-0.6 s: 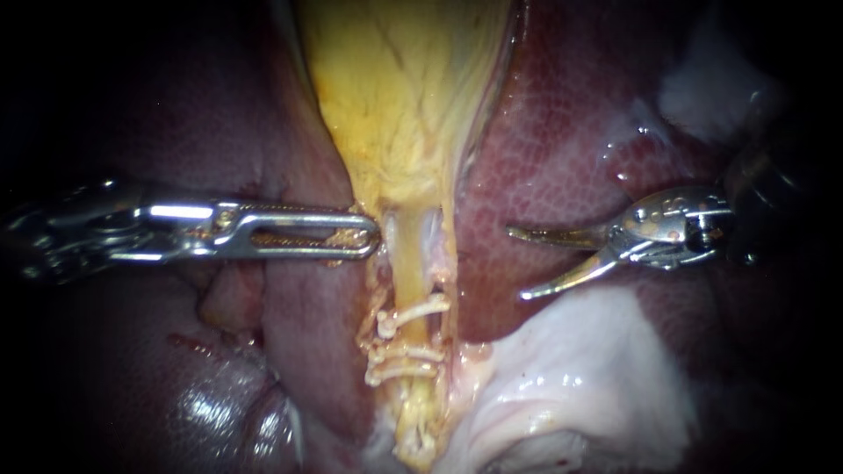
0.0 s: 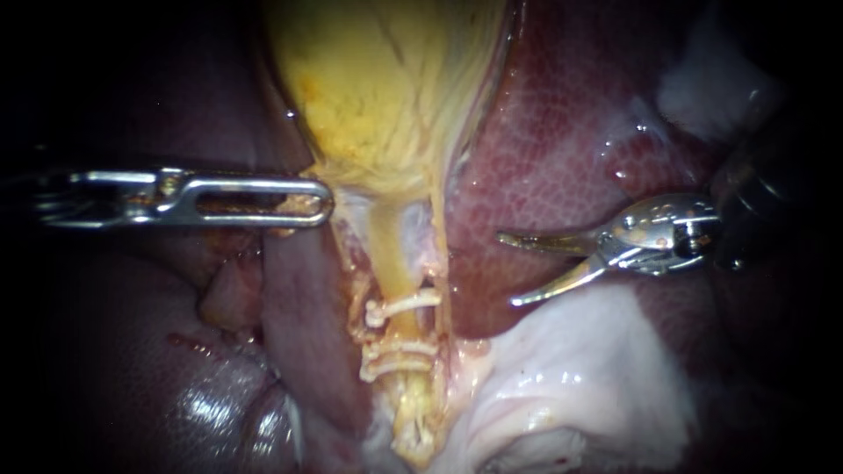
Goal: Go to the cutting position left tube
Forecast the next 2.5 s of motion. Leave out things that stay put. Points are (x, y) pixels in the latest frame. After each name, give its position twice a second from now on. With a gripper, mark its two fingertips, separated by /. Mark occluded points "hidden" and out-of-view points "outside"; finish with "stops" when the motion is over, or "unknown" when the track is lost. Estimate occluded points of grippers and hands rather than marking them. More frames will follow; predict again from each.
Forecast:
yellowish duct with white clips: (402, 317) (386, 313) (382, 312) (380, 314) stops
left gripper: (332, 200)/(329, 208) (300, 188)/(298, 196) (292, 186)/(290, 194) (301, 186)/(299, 194) (310, 186)/(308, 194) (317, 186)/(315, 194)
right gripper: (498, 237)/(511, 303) (445, 276)/(460, 341) (406, 309)/(410, 367) (385, 314)/(382, 366) (363, 319)/(354, 365) (346, 323)/(332, 363)

